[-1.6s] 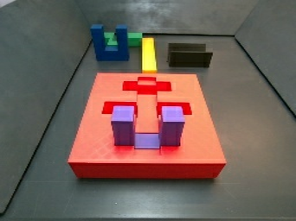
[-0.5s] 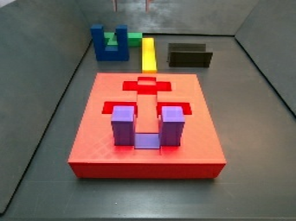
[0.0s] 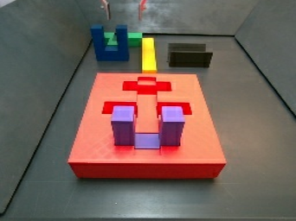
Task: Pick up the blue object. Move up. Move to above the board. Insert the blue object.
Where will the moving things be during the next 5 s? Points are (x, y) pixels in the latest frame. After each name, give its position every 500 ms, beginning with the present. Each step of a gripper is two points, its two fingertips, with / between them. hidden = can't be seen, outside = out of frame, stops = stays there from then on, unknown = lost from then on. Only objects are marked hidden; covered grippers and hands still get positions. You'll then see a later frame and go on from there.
blue U-shaped block: (110, 43) (110, 43) (110, 43) (109, 43) (109, 43) (109, 41) (108, 34) (104, 7) hidden hidden (126, 0)
gripper: (139, 18)/(110, 18) (136, 27)/(108, 27) (135, 35)/(107, 35) (128, 35)/(115, 35) (128, 34)/(115, 34) (128, 33)/(115, 33) (127, 30)/(114, 30) outside outside outside outside

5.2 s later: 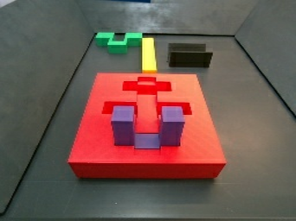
blue U-shaped block: (126, 0) (141, 11) (156, 22) (162, 38) (156, 59) (154, 62) (147, 62) stops
gripper: outside outside outside (194, 24)/(173, 25) (184, 50)/(164, 49) (183, 52)/(164, 51) (177, 53)/(157, 52) stops

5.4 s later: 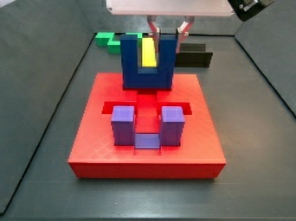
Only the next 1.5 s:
blue U-shaped block: (148, 62) (148, 69) (147, 75) (147, 82)
gripper: (176, 50)/(157, 49) (174, 55)/(155, 55) (173, 64)/(155, 63) (172, 72)/(155, 72)

